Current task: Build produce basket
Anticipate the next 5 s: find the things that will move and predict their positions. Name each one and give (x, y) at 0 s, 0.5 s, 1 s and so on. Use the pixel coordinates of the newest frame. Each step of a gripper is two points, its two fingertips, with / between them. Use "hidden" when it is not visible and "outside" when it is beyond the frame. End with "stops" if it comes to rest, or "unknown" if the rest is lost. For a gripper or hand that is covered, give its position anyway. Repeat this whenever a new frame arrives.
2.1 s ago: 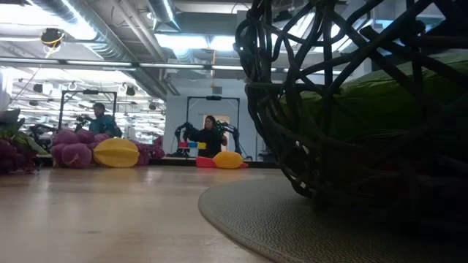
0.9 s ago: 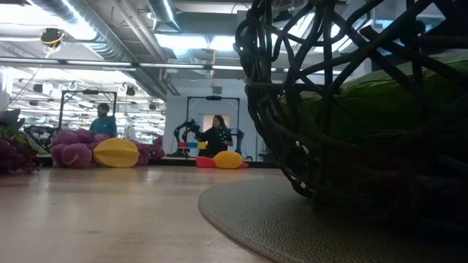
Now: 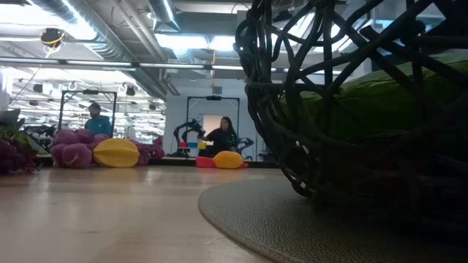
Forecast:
yellow lemon: hidden hidden (290, 10) (300, 50) (300, 50) (301, 51) (302, 51) (303, 49) (304, 47) (304, 42) (302, 33)
robot's left gripper: outside outside (301, 12)/outside (319, 50)/(336, 11) (320, 56)/(337, 13) (320, 57)/(337, 13) (320, 57)/(337, 11) (320, 57)/(337, 10) (324, 52)/(341, 5) (325, 46)/outside (325, 40)/outside

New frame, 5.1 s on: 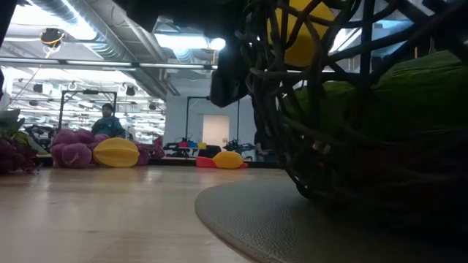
yellow lemon: (301, 31) (299, 32) (297, 22) (295, 9) (294, 2) (295, 9) (294, 18) (290, 16) (285, 15) (282, 17) (285, 19)
robot's left gripper: (325, 40)/outside (324, 40)/outside (324, 21)/outside outside outside outside (320, 24)/outside (318, 20)/outside (316, 21)/outside (315, 30)/outside (317, 30)/outside

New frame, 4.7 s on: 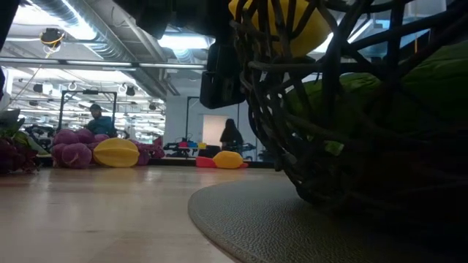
yellow lemon: (282, 19) (288, 18) (291, 1) (291, 3) (291, 4) (292, 7) (295, 18) (298, 29) (301, 45) (305, 67) (315, 100)
robot's left gripper: (316, 29)/outside (320, 26)/outside (329, 5)/outside (326, 8)/outside outside (327, 12)/outside (325, 32)/outside (325, 42)/outside (328, 37)/outside (326, 43)/outside (315, 49)/outside

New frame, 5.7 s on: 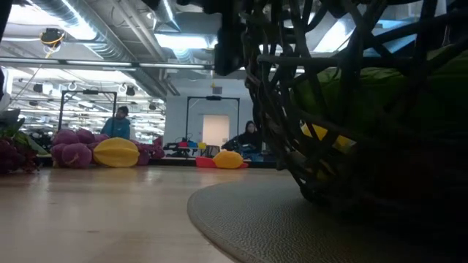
robot's left gripper: (304, 18)/outside (238, 26)/outside (215, 35)/outside (193, 77)/(214, 52) (189, 90)/(208, 73) (104, 75)/(136, 66) outside/(50, 88) outside/(14, 142) outside/(26, 171) outside/(19, 174) outside/(16, 174)
robot's right gripper: outside outside outside outside (272, 11)/(273, 24) (277, 29)/(277, 38) (277, 29)/(277, 38) (277, 29)/(277, 38) (273, 27)/(273, 36) (273, 25)/(272, 34) (278, 7)/(271, 21)

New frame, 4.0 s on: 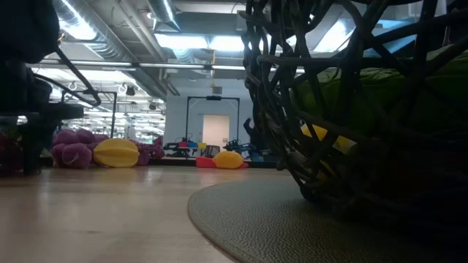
red grape bunch: (12, 151) (13, 152) (17, 152) (43, 143) (109, 96) (198, 16) (266, 6) (322, 8) (368, 18) (393, 32) (412, 46)
robot's left gripper: outside/(26, 171) outside/(19, 174) outside/(16, 174) (45, 147)/(47, 146) (124, 87)/(124, 87) (207, 0)/(207, 0) outside outside outside (398, 10)/(398, 10) (407, 43)/(407, 43)
robot's right gripper: (273, 27)/(273, 36) (273, 25)/(272, 34) (278, 7)/(271, 21) outside outside outside outside outside outside stops

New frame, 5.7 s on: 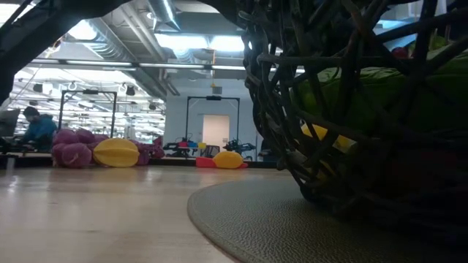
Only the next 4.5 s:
robot's left gripper: (411, 67)/(412, 60) (410, 69)/(413, 60) (408, 72)/(411, 63) (370, 52)/(372, 44) (295, 38)/(299, 32) (239, 49)/(244, 45) (207, 69)/(211, 67) (202, 73)/(206, 71) (207, 76)/(210, 73) (215, 103)/(215, 102)
robot's right gripper: outside outside outside outside outside/(366, 4) (340, 10)/(333, 20) (324, 77)/(319, 80) (322, 105)/(329, 108) (303, 102)/(305, 106) (305, 101)/(301, 104)

